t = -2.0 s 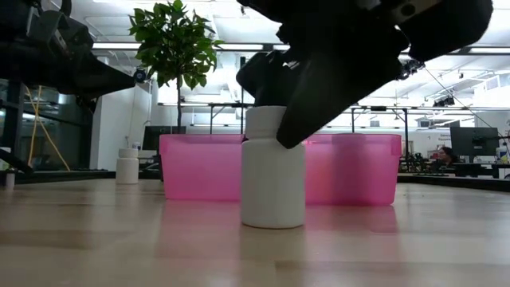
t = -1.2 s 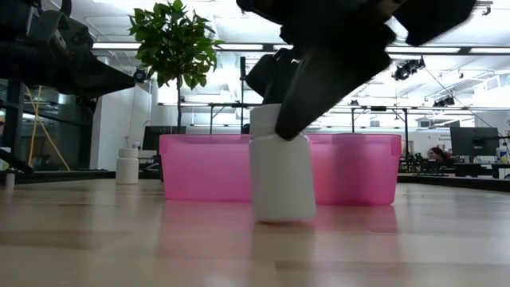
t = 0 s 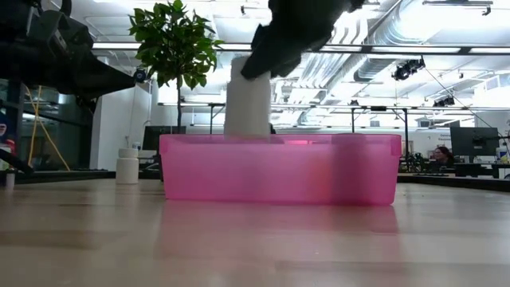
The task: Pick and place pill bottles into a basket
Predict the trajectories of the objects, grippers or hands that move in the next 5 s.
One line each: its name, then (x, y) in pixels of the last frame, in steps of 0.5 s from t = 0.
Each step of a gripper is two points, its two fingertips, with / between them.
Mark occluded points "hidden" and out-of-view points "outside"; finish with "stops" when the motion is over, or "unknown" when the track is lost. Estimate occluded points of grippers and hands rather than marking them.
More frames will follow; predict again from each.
white pill bottle: (249, 100) (261, 87) (272, 113) (273, 126) (275, 139) (277, 152) (272, 148) (268, 145) hidden hidden hidden
robot's right gripper: (246, 75)/(240, 86) (258, 69)/(253, 75) (267, 95)/(263, 99) (279, 115)/(276, 118) (282, 134)/(279, 137) (276, 136)/(274, 139) (269, 134)/(268, 136) (259, 129)/(259, 131) (258, 148)/(259, 151) (254, 144)/(255, 148) (208, 69)/(213, 79)

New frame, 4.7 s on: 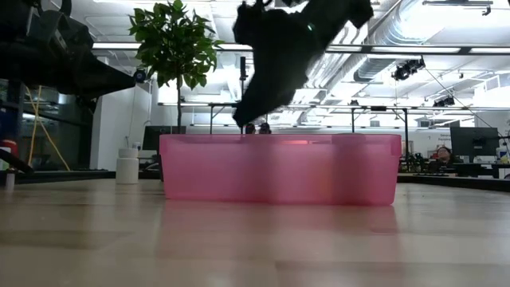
robot's left gripper: (133, 85)/(132, 80) (133, 85)/(132, 80) (133, 85)/(132, 80) (133, 85)/(132, 80) (133, 87)/(132, 83) (133, 29)/(131, 23) (123, 5)/outside (98, 6)/outside (3, 27)/outside outside outside
robot's right gripper: (237, 119)/(239, 125) (187, 20)/(192, 35) outside outside (410, 48)/(409, 50) (401, 71)/(400, 72) stops

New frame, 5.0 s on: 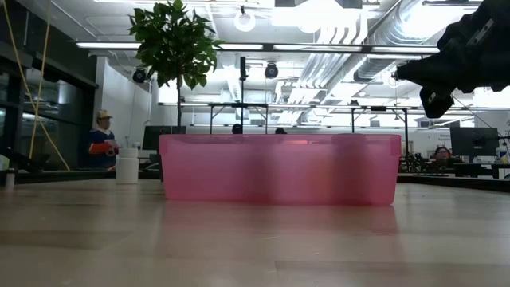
white pill bottle: hidden hidden hidden hidden hidden hidden hidden hidden hidden (114, 57) (181, 27)
robot's left gripper: outside outside outside outside outside outside outside outside outside (76, 53)/(33, 9) (202, 3)/outside

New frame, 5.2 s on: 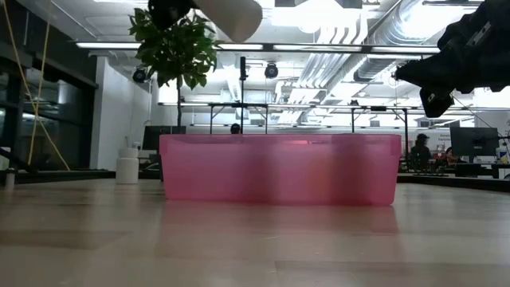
white pill bottle: (226, 6) hidden hidden hidden hidden hidden (240, 57) (232, 65) (221, 91) (215, 113) (215, 132)
robot's left gripper: outside outside outside outside outside (256, 23)/outside (228, 66)/(232, 46) (230, 57)/(231, 41) (226, 83)/(223, 70) (220, 99)/(216, 89) (219, 124)/(215, 117)

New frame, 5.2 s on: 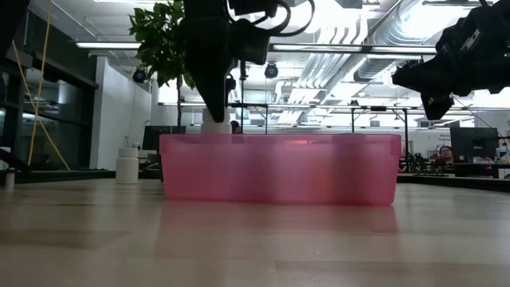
white pill bottle: (216, 138) (219, 139) (217, 149) (217, 155) (218, 158) hidden hidden hidden hidden hidden hidden
robot's left gripper: (221, 126)/(217, 119) (225, 126)/(221, 119) (223, 140)/(218, 134) (224, 140)/(219, 135) (229, 140)/(223, 135) (220, 154)/(213, 151) (225, 159)/(218, 156) (221, 165)/(211, 162) (208, 163)/(193, 159) (220, 122)/(211, 115) (216, 69)/(214, 63)

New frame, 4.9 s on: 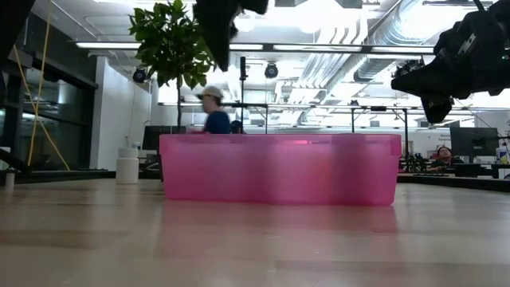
robot's left gripper: (223, 73)/(221, 65) (200, 42)/(200, 32) (154, 68)/(157, 58) (125, 99)/(127, 88) (120, 116)/(133, 112) (119, 118)/(140, 112) (116, 143)/(141, 137) (123, 154)/(147, 150) (120, 163)/(143, 160) (123, 162)/(140, 160) (125, 163)/(141, 160)

